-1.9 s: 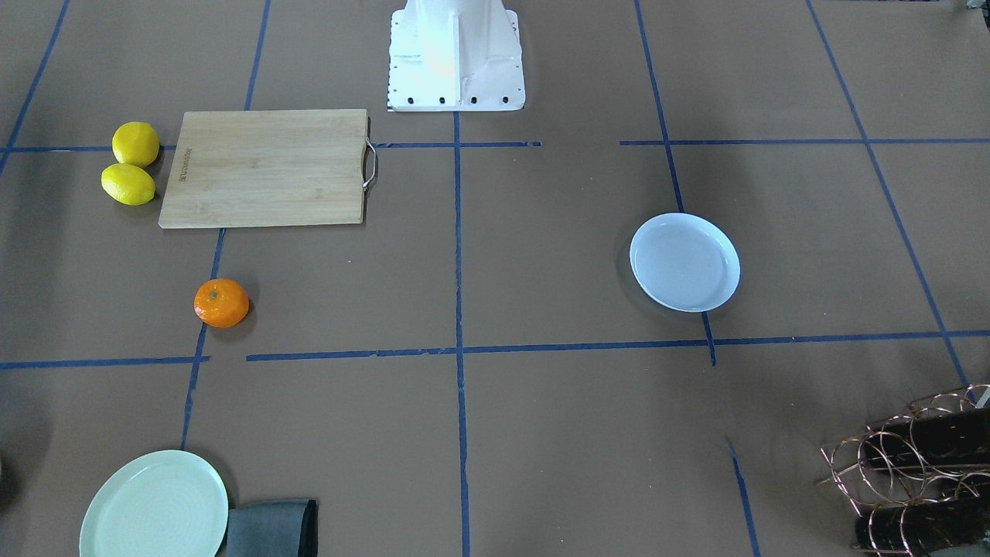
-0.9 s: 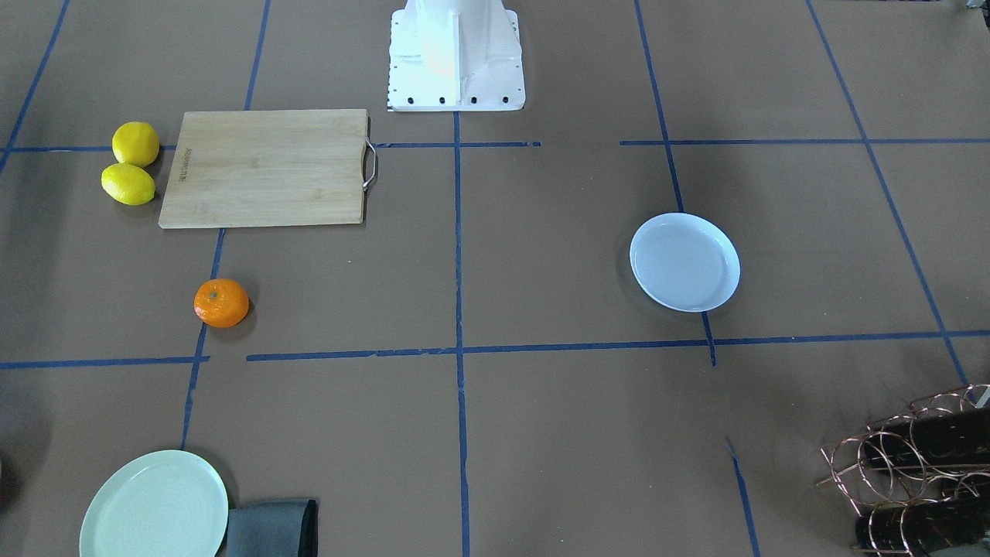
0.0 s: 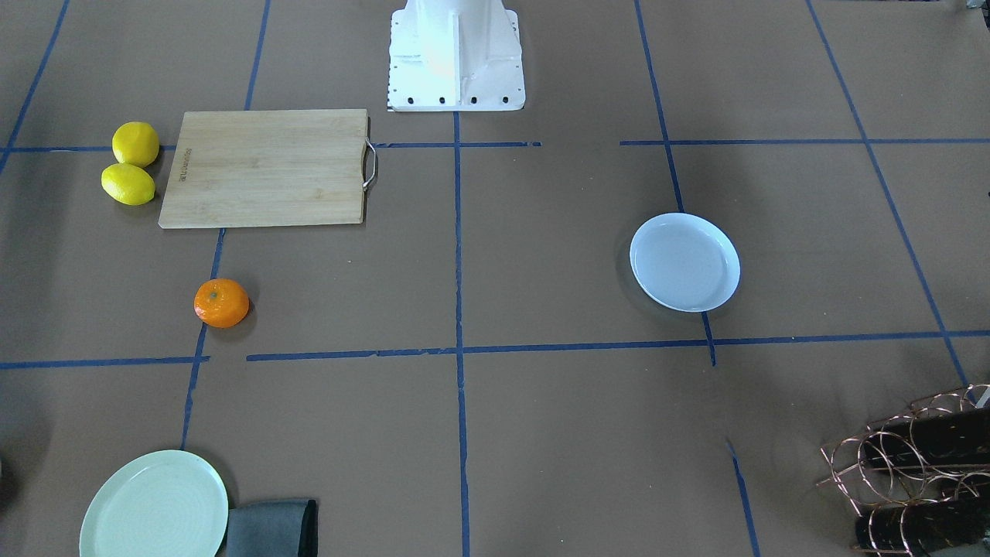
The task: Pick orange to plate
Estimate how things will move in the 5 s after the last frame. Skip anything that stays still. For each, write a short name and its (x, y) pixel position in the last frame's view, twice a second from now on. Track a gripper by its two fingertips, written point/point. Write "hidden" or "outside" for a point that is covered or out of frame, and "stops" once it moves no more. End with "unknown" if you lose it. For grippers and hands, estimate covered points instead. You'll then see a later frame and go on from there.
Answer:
pale blue plate: (684, 261) (684, 261) (684, 261) (684, 261) (684, 261) (684, 261) (684, 261) (672, 262) (643, 263) (562, 264) (499, 266)
robot's left gripper: outside outside/(944, 209) (868, 240)/(820, 230) (796, 265)/(748, 259) (761, 271)/(715, 267) (744, 272)/(717, 269) (740, 272)/(720, 270) (738, 272)/(723, 270) (714, 266)/(713, 266) (623, 266)/(622, 266) (536, 273)/(535, 273)

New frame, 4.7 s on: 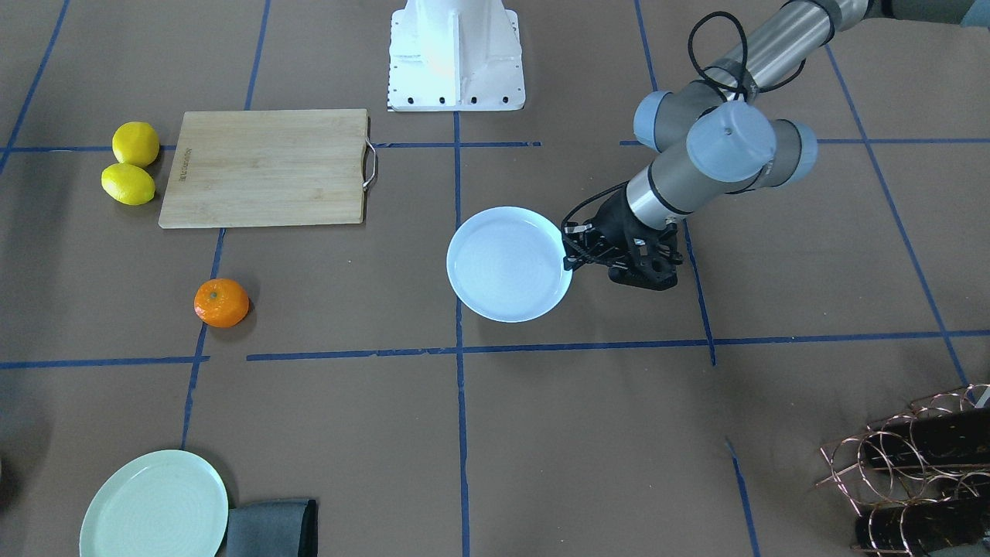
pale blue plate: (509, 265) (490, 267) (471, 269) (459, 272) stops
robot's left gripper: (570, 267)/(569, 267) (523, 275)/(522, 275) (516, 275)/(515, 275) (511, 276)/(509, 276) (525, 280)/(492, 271) (542, 277)/(497, 264) (548, 279)/(502, 266) stops
robot's right gripper: outside outside outside outside outside (81, 259)/(20, 275) (196, 270)/(138, 281) (238, 273)/(178, 280) (243, 281)/(185, 288) (250, 290)/(192, 297) (251, 296)/(193, 302)

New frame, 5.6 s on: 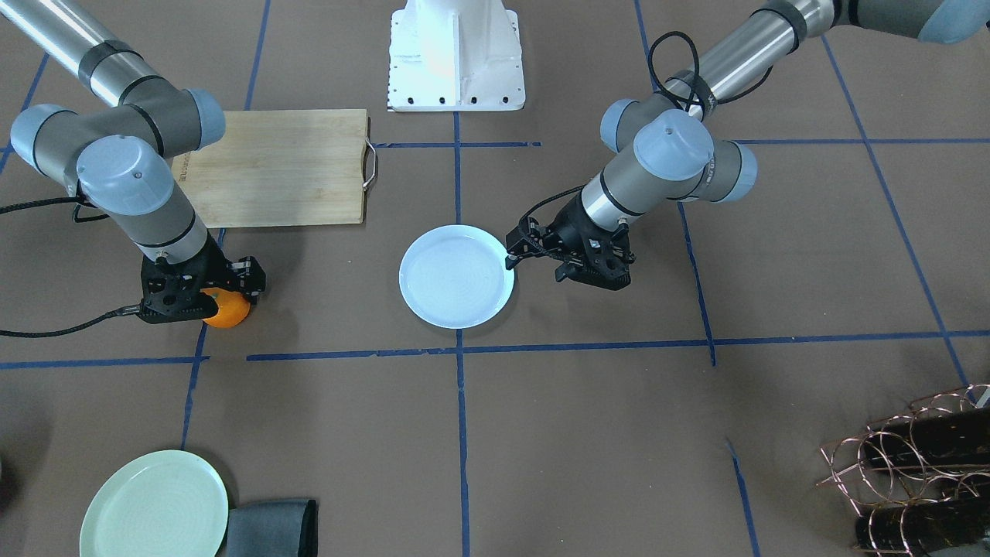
orange: (224, 303) (249, 296) (298, 287) (365, 277) (432, 268) (453, 269) (453, 275) stops
robot's left gripper: (553, 278)/(507, 266) (552, 270)/(505, 254) (617, 236)/(571, 215) (685, 234)/(640, 217) (693, 238)/(647, 222) (690, 240)/(645, 224) (689, 240)/(643, 225) (688, 241)/(643, 225) (692, 241)/(646, 225) (744, 242)/(696, 224) (890, 243)/(833, 222)
robot's right gripper: (253, 301)/(198, 307) (260, 299)/(214, 305) (356, 271)/(312, 275) (453, 255)/(411, 257) (473, 264)/(431, 264) (478, 272)/(436, 272) (476, 278)/(434, 278) (478, 279)/(427, 279) (457, 265)/(401, 266) (312, 240)/(250, 246) (96, 259)/(22, 273)

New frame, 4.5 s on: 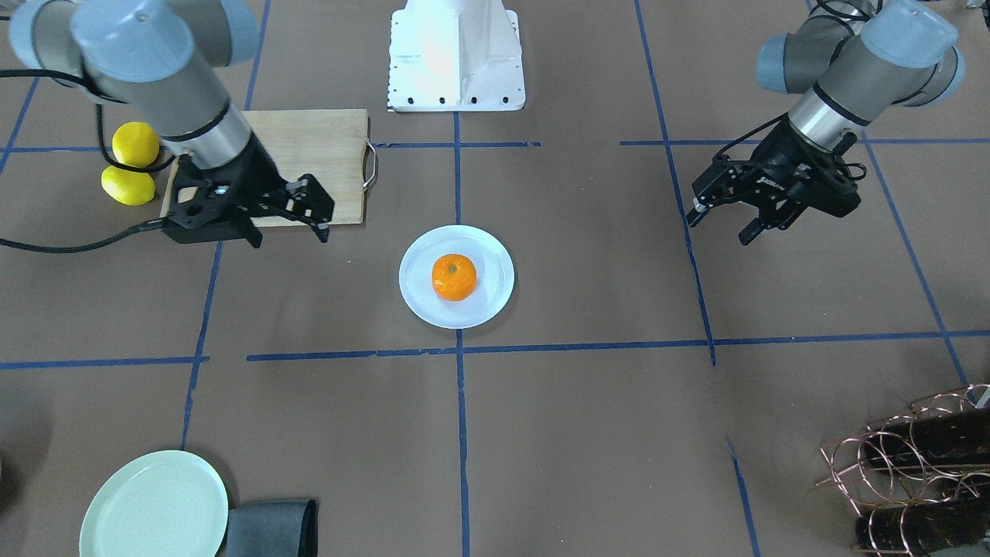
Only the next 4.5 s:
robot's left gripper: (736, 242)/(688, 225) (875, 243)/(819, 222) outside outside outside outside outside outside stops
robot's right gripper: (328, 239)/(266, 244) (116, 258)/(43, 271) outside outside outside outside stops

